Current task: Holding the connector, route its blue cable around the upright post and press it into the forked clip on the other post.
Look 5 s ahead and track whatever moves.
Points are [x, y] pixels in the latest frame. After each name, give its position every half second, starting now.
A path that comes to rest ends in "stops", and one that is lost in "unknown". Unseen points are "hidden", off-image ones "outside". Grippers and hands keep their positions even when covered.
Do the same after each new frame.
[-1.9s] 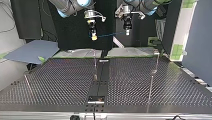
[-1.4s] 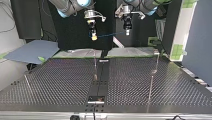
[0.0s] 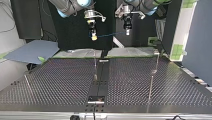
blue cable with connector: [114, 34] [114, 33] [114, 32] [114, 32] [114, 35] [115, 40] [118, 46] [119, 51] [120, 57] [126, 64] [132, 71]
robot's left gripper: [128, 35] [128, 33] [128, 33] [128, 33] [128, 35] [132, 38] [136, 42] [139, 50] [148, 59] [167, 70] [175, 83]
robot's right gripper: [95, 38] [94, 36] [94, 35] [94, 35] [92, 40] [91, 47] [93, 55] [91, 58] [87, 65] [89, 68] [94, 72]

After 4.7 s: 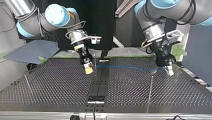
blue cable with connector: [130, 67] [133, 74] [135, 80] [136, 83] [135, 84] [134, 85] [134, 83] [135, 81] [134, 78] [134, 76] [133, 73]
robot's left gripper: [172, 74] [175, 87] [175, 91] [179, 95] [174, 95] [167, 94] [162, 91] [157, 87] [157, 87] stops
robot's right gripper: [90, 70] [94, 75] [98, 81] [99, 82] [98, 83] [97, 83] [100, 78] [105, 70] [106, 63] [108, 56] [106, 52]

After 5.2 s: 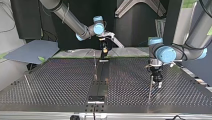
blue cable with connector: [133, 72] [131, 68] [130, 67] [129, 67] [127, 66] [127, 66] [126, 65] stops
robot's left gripper: [157, 85] [157, 85] [157, 85] [158, 85] [158, 84] [158, 83] [157, 82] [156, 82] [155, 81] [155, 80] [158, 74]
robot's right gripper: [106, 50] [101, 42] [94, 39] [92, 42] [89, 44] [83, 43] [81, 39] [79, 40] [78, 42] stops

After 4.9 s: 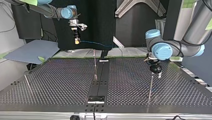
robot's left gripper: [157, 76] [164, 67] [177, 72] [184, 81] [187, 86] [169, 79] [160, 75] [161, 74] [164, 72] [159, 74] [143, 73]

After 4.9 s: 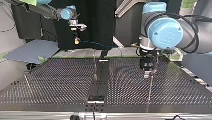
robot's left gripper: [146, 73] [133, 72] [134, 77] [135, 80] [137, 82] [136, 85] [131, 82] [127, 74] [123, 67] [122, 63] [119, 58]

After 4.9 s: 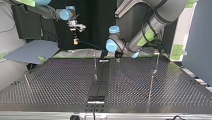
robot's left gripper: [119, 60] [116, 54] [110, 50] [105, 50] [104, 49] [103, 50] [103, 50] [102, 50] [101, 49] [100, 50] [100, 54]
robot's right gripper: [77, 42] [77, 42] [78, 42] [77, 44] [77, 44] [77, 44] [76, 44] [75, 44] [73, 45] [71, 46] [71, 47]

